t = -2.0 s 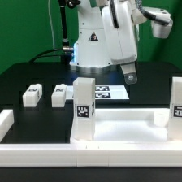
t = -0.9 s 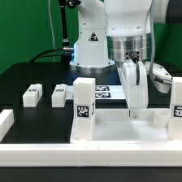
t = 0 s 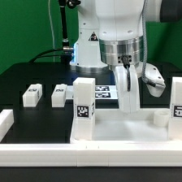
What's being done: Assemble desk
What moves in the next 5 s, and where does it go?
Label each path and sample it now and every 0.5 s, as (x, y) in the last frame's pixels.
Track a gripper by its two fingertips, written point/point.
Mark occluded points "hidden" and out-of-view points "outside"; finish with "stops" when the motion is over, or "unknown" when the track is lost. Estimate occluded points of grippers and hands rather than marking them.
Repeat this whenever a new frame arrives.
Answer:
white desk top with attached legs: (131, 125) (131, 125) (131, 125) (118, 118) (117, 116) (116, 115) (123, 113) (119, 113) (106, 111) (106, 115) (111, 116)
gripper: (126, 109)/(127, 113) (126, 110)/(127, 112) (124, 109)/(125, 111) (98, 104)/(100, 105) (91, 105)/(93, 106) (85, 106)/(87, 107) (86, 108)/(89, 108) (90, 114)/(92, 114) (87, 115)/(89, 114) (102, 118)/(102, 117) (103, 119)/(103, 118)

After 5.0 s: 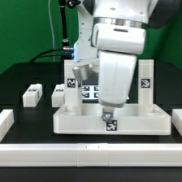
white desk top with attached legs: (111, 116) (130, 124) (131, 126) stops
gripper: (103, 119)/(103, 118) (129, 135)/(128, 134) (131, 142)/(130, 141) (130, 145)/(128, 138) (131, 149)/(126, 135) (122, 118)/(122, 107) (96, 90)/(112, 85) (53, 72)/(82, 71) (32, 68)/(69, 69) (3, 70)/(37, 70) (5, 74)/(37, 73)

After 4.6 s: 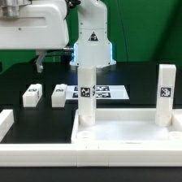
white desk leg: (59, 95) (59, 95) (59, 95) (59, 95) (59, 95) (59, 95) (59, 95) (60, 95) (60, 95) (60, 91) (64, 68)
gripper: (1, 71)/(34, 71) (7, 76)/(37, 75) (19, 78)/(45, 76) (30, 83)/(54, 82) (35, 89)/(59, 88) (43, 93)/(66, 92) (43, 93)/(66, 92) (46, 96)/(69, 96) (50, 96)/(64, 96) (52, 96)/(62, 96) (49, 67)/(60, 66)

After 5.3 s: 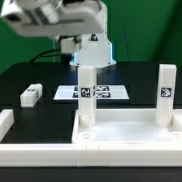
white desk leg: (73, 44) (94, 39) (105, 38) (115, 36) (156, 41) (178, 58) (180, 67) (180, 77) (179, 90) (180, 98) (180, 100)
gripper: (70, 38)/(82, 38) (85, 33)/(98, 33) (103, 5)/(119, 4) (106, 17)/(123, 15) (156, 21)/(175, 19) (174, 33)/outside (176, 42)/outside outside (172, 68)/outside (174, 74)/outside (177, 76)/outside

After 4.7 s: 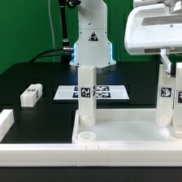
white desk leg: (180, 100) (180, 101) (180, 104) (179, 106) (177, 105) (173, 104) stops
gripper: (178, 74)/outside (175, 76)/outside (175, 78)/outside (174, 82)/outside (173, 81)/outside (163, 82)/outside (162, 82)/outside (154, 53)/outside (147, 48)/outside (148, 58)/outside (146, 68)/outside

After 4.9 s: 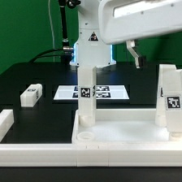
white desk leg: (174, 104) (174, 104) (174, 104) (174, 104) (177, 105) (180, 106) (180, 107) (180, 107) (177, 106) (175, 105) (178, 107)
gripper: (147, 66)/outside (149, 79)/outside (152, 82)/outside (162, 82)/(176, 81) (169, 81)/(173, 83) (176, 80)/(175, 84) outside (176, 81)/outside (157, 93)/outside (167, 93)/(180, 95) (178, 94)/(180, 98)

